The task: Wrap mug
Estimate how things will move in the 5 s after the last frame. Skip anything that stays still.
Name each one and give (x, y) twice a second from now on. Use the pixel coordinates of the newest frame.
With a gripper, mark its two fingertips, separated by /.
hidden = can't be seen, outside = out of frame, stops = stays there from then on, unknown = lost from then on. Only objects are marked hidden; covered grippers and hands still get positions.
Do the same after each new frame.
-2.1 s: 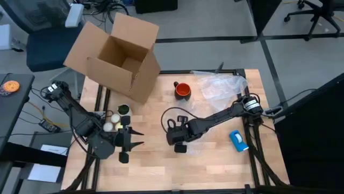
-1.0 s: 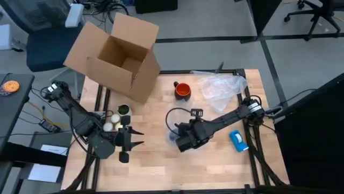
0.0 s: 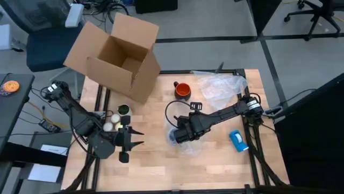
right gripper: (179, 133)/(180, 135) (179, 132)/(180, 134) (179, 132)/(179, 134) (178, 133)/(179, 135) (178, 133)/(179, 135) (178, 133)/(178, 135) (178, 133)/(178, 135) (177, 133)/(177, 135) (180, 131)/(181, 133) (192, 120)/(193, 124) (202, 111)/(204, 116)

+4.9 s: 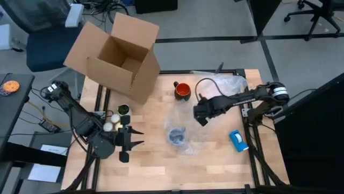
clear bubble wrap sheet: (186, 128) (186, 128) (186, 128) (184, 128) (182, 127) (180, 128) (177, 130) (175, 132) stops
left gripper: (144, 134)/(145, 141) (144, 133)/(145, 140) (144, 133)/(145, 140) (147, 131)/(147, 138) (149, 129)/(150, 136) (154, 126)/(155, 133) (164, 125)/(165, 132) (172, 131)/(173, 137) (176, 134)/(176, 140) (175, 131)/(176, 137) (175, 130)/(176, 136)
right gripper: (201, 110)/(203, 116) (204, 113)/(207, 119) (203, 113)/(206, 119) (194, 119)/(196, 123) (186, 125)/(187, 128) (179, 132)/(180, 133) (177, 139)/(177, 140) (177, 144)/(177, 146) (175, 144)/(176, 146) (176, 139)/(176, 140) (174, 137)/(174, 139)

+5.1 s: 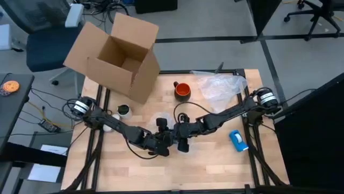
clear bubble wrap sheet: (174, 133) (176, 133) (178, 133) (181, 134) (184, 135) (187, 136) (187, 137) (187, 137) (187, 135) stops
left gripper: (175, 130)/(176, 136) (161, 124)/(163, 129) (153, 120)/(155, 125) (167, 125)/(168, 132) (175, 133)/(175, 139) (179, 135)/(179, 141) (181, 135)/(181, 142) (176, 136)/(176, 142) (164, 138)/(164, 143) (162, 136)/(162, 143) (169, 134)/(170, 140)
right gripper: (174, 137)/(174, 139) (176, 137)/(176, 139) (178, 137)/(178, 139) (177, 137)/(177, 139) (178, 136)/(178, 138) (180, 136)/(180, 138) (183, 138)/(183, 140) (181, 138)/(181, 140) (184, 135)/(184, 138) stops

